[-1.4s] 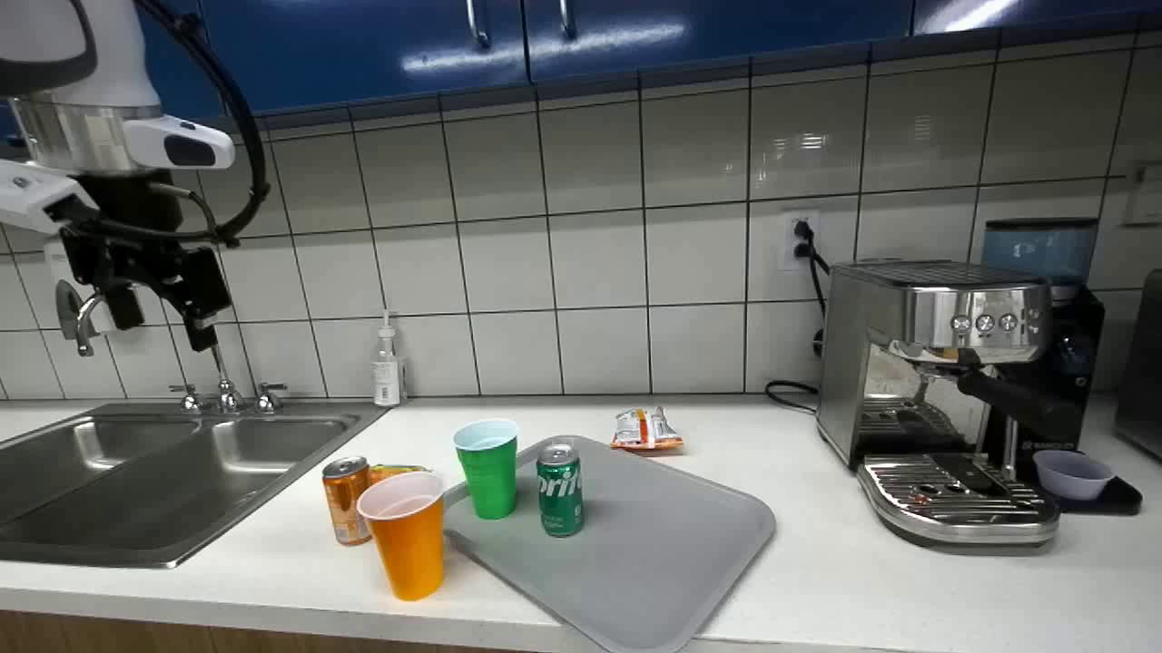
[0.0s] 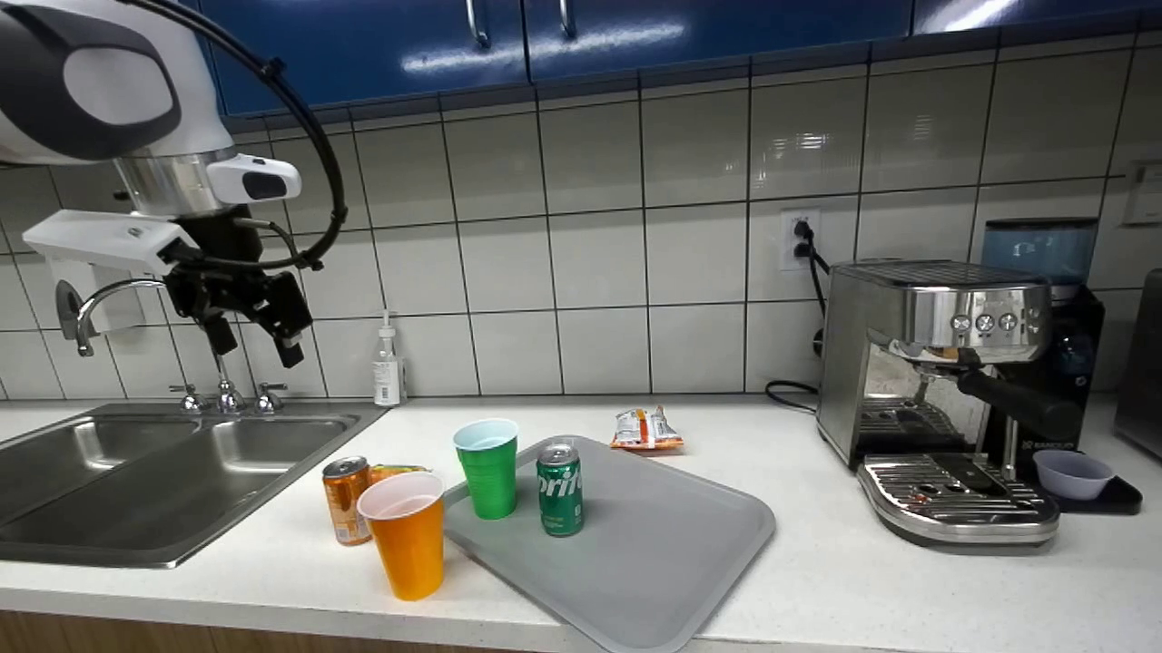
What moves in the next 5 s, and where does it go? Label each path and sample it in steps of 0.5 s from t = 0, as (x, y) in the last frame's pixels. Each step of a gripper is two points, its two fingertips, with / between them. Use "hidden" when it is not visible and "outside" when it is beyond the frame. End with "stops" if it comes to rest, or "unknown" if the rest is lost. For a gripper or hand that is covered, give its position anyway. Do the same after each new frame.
gripper: (294, 360)/(229, 351) (328, 365)/(268, 358) (358, 366)/(304, 360) (394, 370)/(340, 363) (427, 377)/(376, 369) (453, 386)/(404, 378) (478, 404)/(429, 397) (486, 426)/(438, 420) (480, 437)/(436, 431) (471, 440)/(454, 437) (470, 430)/(467, 429)

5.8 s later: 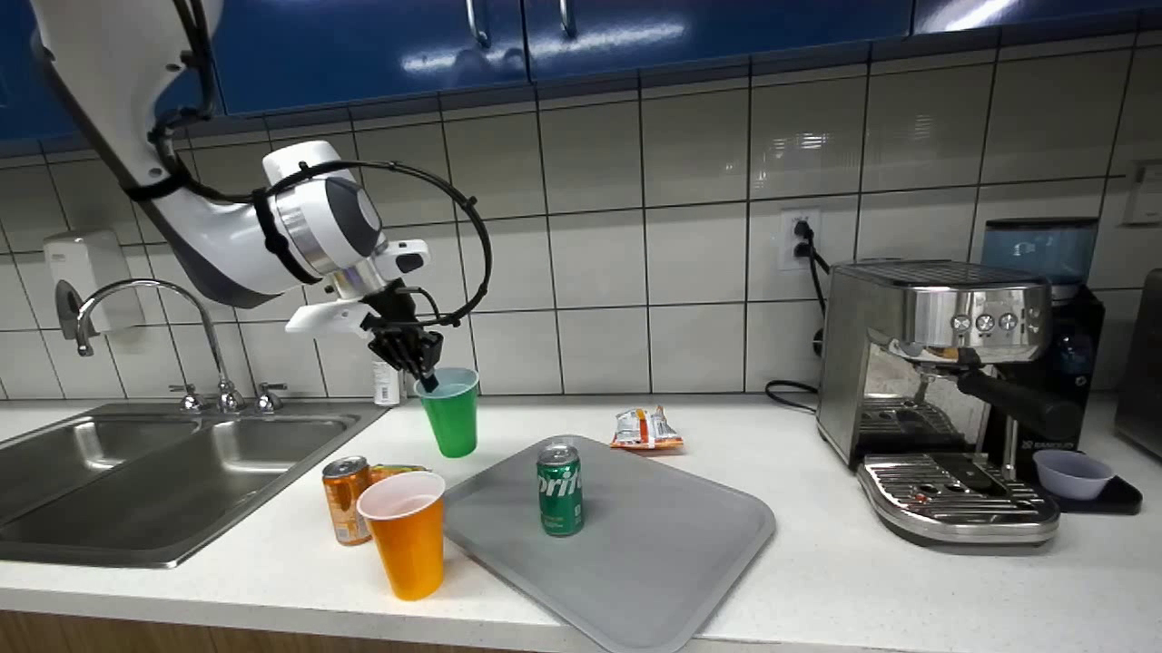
green plastic cup: (450, 412) (422, 400) (409, 399) (399, 403) (387, 409) (376, 414) (373, 419) stops
gripper: (432, 389)/(430, 389) (401, 379)/(399, 379) (390, 381)/(388, 381) (374, 384)/(372, 384) (356, 393)/(353, 393) (354, 397)/(352, 397) (356, 400)/(354, 401) (361, 403)/(349, 405) (368, 394)/(336, 399) (368, 374)/(332, 380) (372, 359)/(337, 364)

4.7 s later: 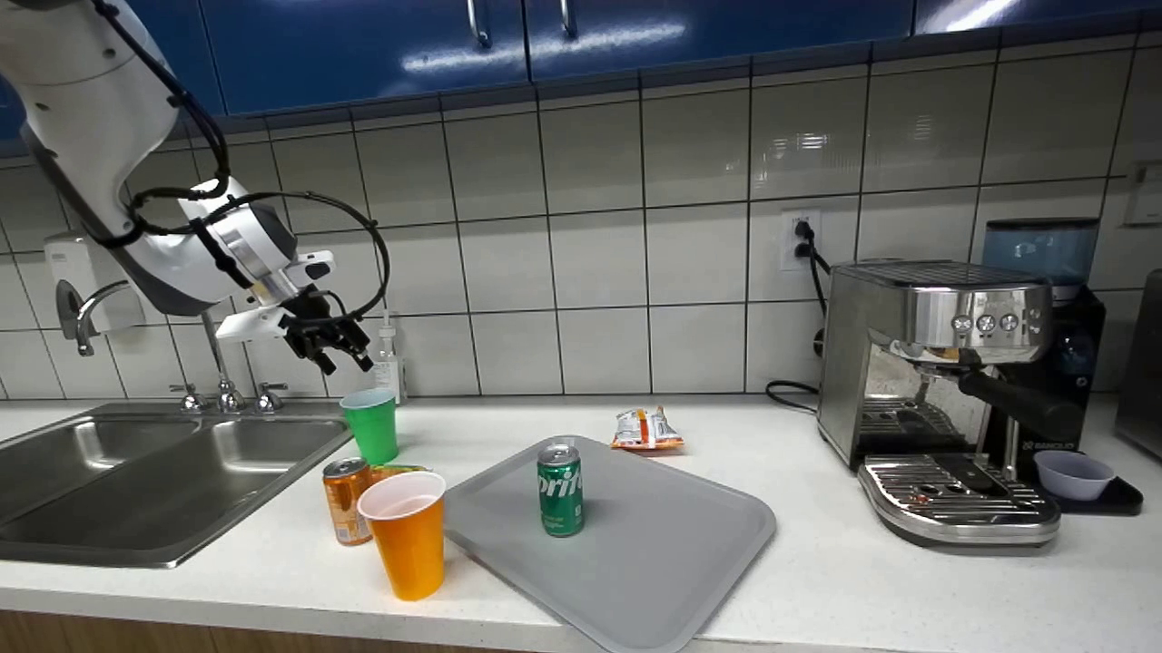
gripper: (369, 367)/(333, 373) (376, 358)/(341, 361) (399, 357)/(364, 360) (427, 354)/(391, 355) (465, 360)/(425, 358) (493, 380)/(450, 374) (513, 413)/(469, 404) (530, 435)/(487, 422) (544, 459)/(501, 442) (558, 472)/(516, 454) (567, 479)/(527, 459)

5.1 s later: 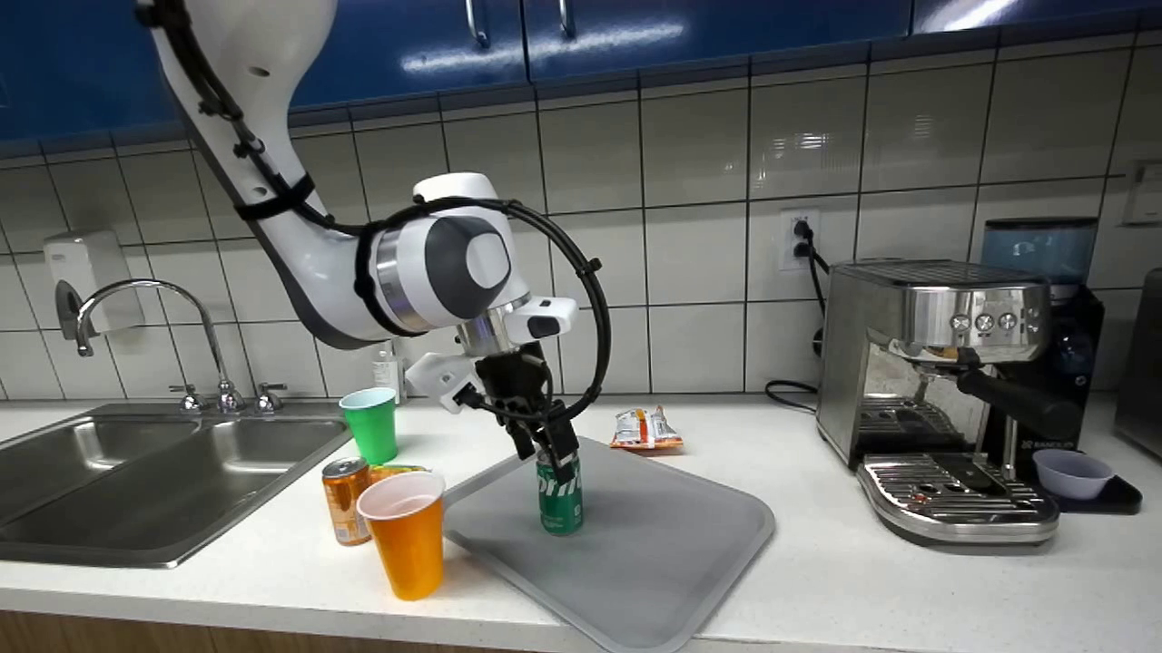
green Sprite can: (559, 490) (559, 490) (559, 490) (545, 469) (531, 448) (515, 427) (481, 412) (461, 409) (447, 410) stops
gripper: (567, 480)/(527, 459) (571, 479)/(534, 458) (575, 478)/(540, 457) (577, 480)/(554, 465) (563, 462)/(540, 449) (533, 420)/(510, 410) (496, 402)/(474, 394) (470, 399)/(448, 392) (461, 402)/(440, 394) (460, 406)/(439, 399) (460, 413)/(439, 406)

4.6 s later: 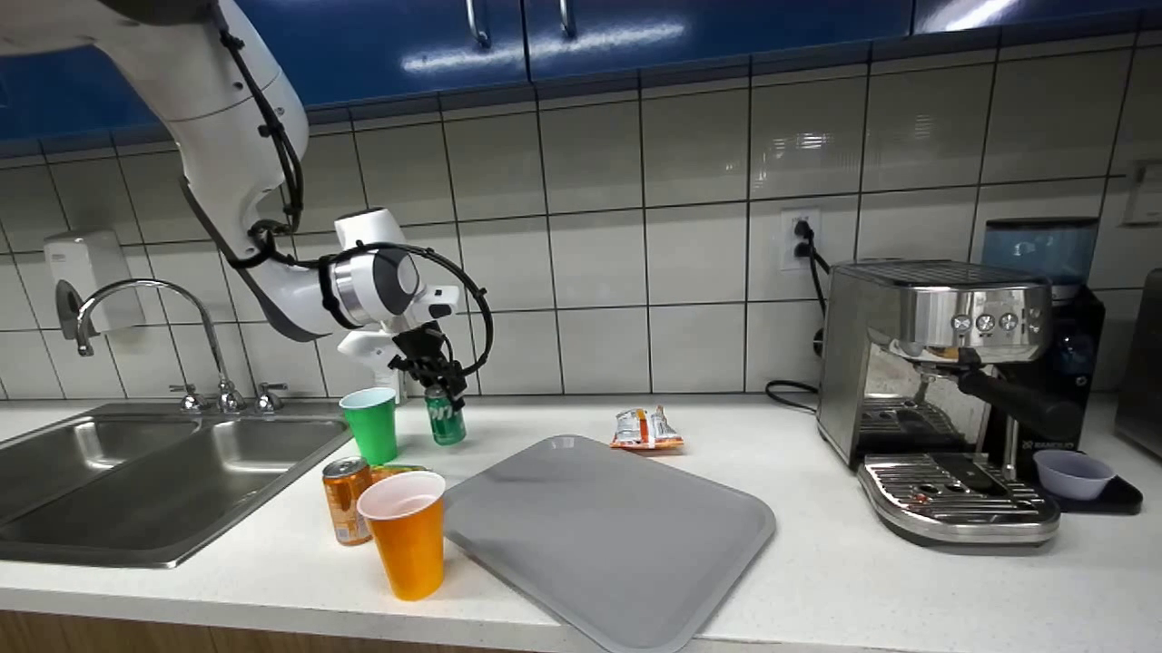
gripper: (460, 407)/(438, 400) (461, 413)/(439, 406) (464, 401)/(432, 392) (457, 388)/(424, 379) (443, 383)/(409, 374) (427, 384)/(389, 377) (396, 390)/(353, 386) (366, 396)/(318, 393) (352, 410)/(300, 409) (345, 419)/(291, 421) (352, 434)/(298, 438)

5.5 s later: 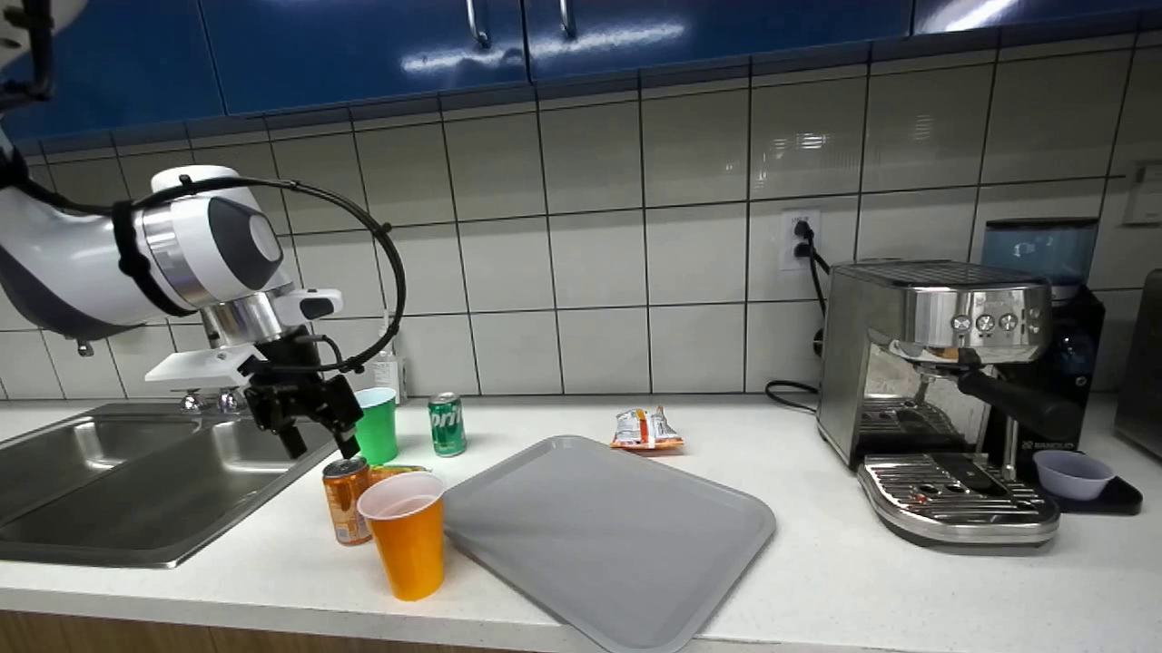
orange soda can: (350, 501) (350, 501) (350, 501) (350, 501) (350, 501) (359, 490) (370, 476) (381, 462) (421, 448) (466, 443) (514, 446)
gripper: (352, 453)/(300, 455) (352, 472)/(301, 472) (355, 482)/(305, 482) (366, 483)/(317, 482) (371, 481)/(323, 480) (367, 483)/(335, 482) (370, 473)/(338, 472) (391, 449)/(360, 447) (432, 435)/(402, 432) (478, 429)/(448, 426) (527, 432)/(496, 426)

